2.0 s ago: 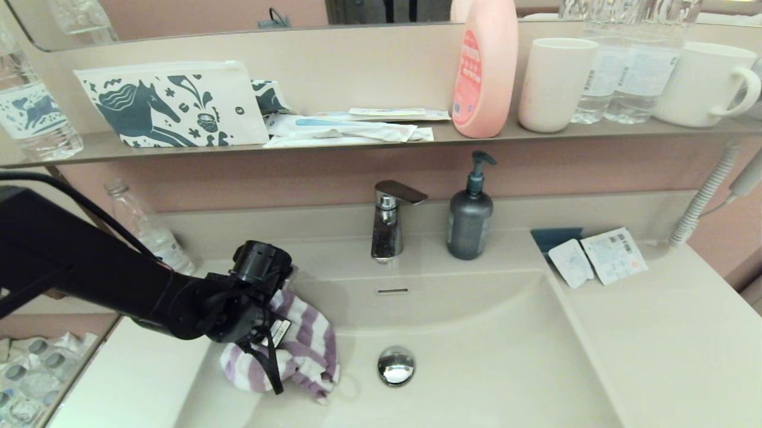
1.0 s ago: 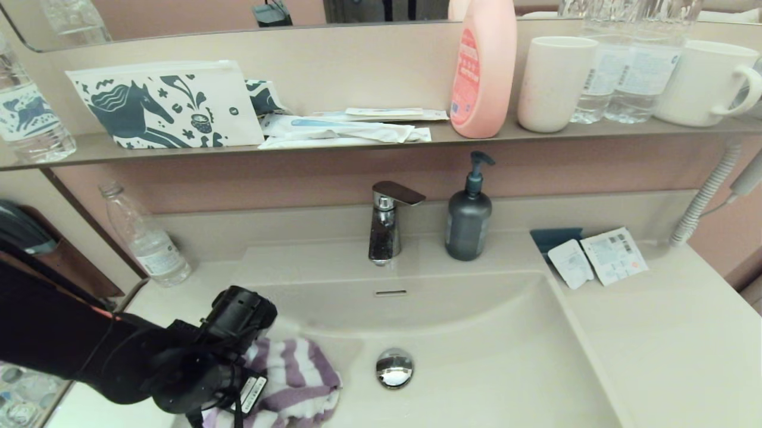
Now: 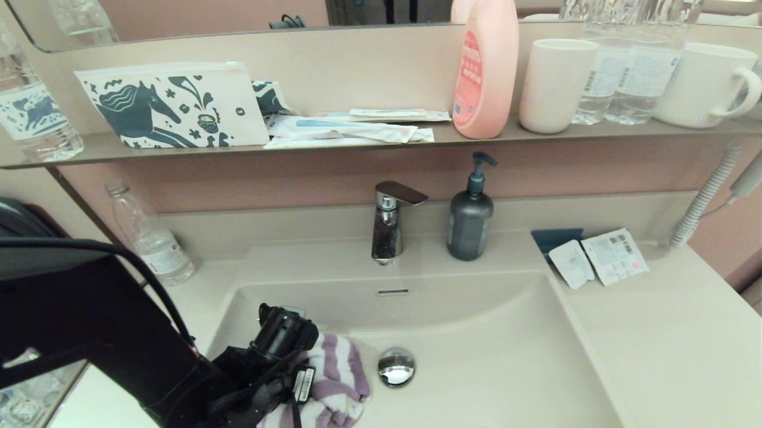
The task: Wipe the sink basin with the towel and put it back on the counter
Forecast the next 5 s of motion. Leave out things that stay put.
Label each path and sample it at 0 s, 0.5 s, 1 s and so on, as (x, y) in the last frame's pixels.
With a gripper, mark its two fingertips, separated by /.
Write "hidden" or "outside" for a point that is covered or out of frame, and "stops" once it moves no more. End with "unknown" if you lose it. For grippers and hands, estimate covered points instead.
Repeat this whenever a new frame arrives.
purple and white striped towel: (312, 385) (332, 375) (302, 353) (295, 305) (300, 282) (299, 282) (302, 282) (319, 282) (350, 279) (364, 275) (354, 273)
robot's left gripper: (274, 377)/(277, 378) (308, 358)/(312, 359) (284, 327)/(289, 328) (279, 261)/(283, 261) (306, 249)/(309, 249) (303, 255)/(306, 255) (265, 252)/(268, 252) (314, 259)/(318, 259) (356, 258)/(359, 258) (364, 251)/(367, 251) (343, 251)/(346, 251)

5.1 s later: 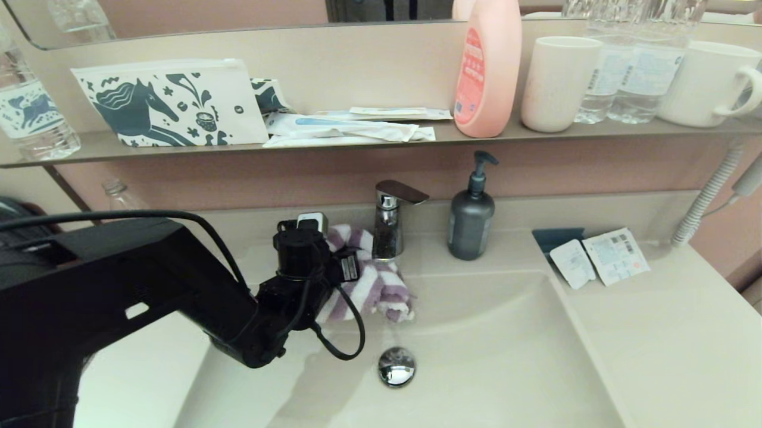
purple and white striped towel: (350, 272) (310, 273) (294, 272) (332, 270) (357, 266) (361, 267) (325, 269) (285, 267) (297, 264) (331, 262) (361, 265)
robot's left gripper: (333, 253)/(336, 253) (287, 254)/(290, 254) (279, 250)/(282, 250) (323, 244)/(326, 244) (360, 245)/(363, 245) (360, 249)/(363, 249) (308, 253)/(311, 253) (258, 247)/(261, 247) (265, 246)/(268, 246) (326, 242)/(328, 242) (362, 251)/(365, 251)

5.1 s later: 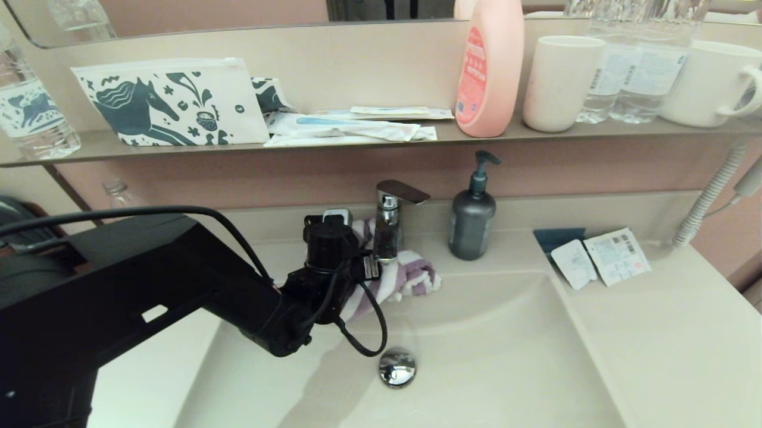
purple and white striped towel: (369, 266) (333, 274) (299, 281) (248, 299) (181, 319) (100, 308) (83, 350) (107, 387) (117, 399) stops
robot's left gripper: (357, 252)/(360, 252) (303, 258)/(306, 257) (260, 254)/(263, 254) (217, 261)/(222, 260) (145, 273)/(150, 272) (40, 256)/(47, 255) (34, 310)/(41, 308) (55, 384)/(61, 382) (87, 419)/(93, 418) outside/(120, 412) (36, 399)/(119, 376)

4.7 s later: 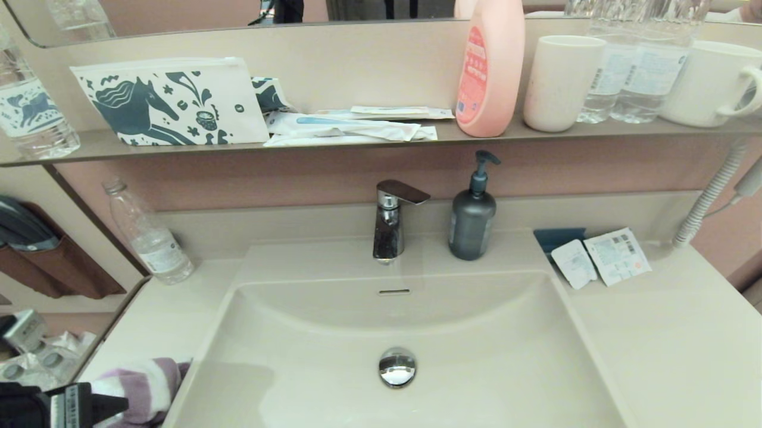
robot's left gripper: (51, 427)/(121, 407) (29, 378)/(116, 355) (100, 347)/(102, 347) (171, 313)/(172, 313) (91, 298)/(92, 297) outside outside outside outside outside outside

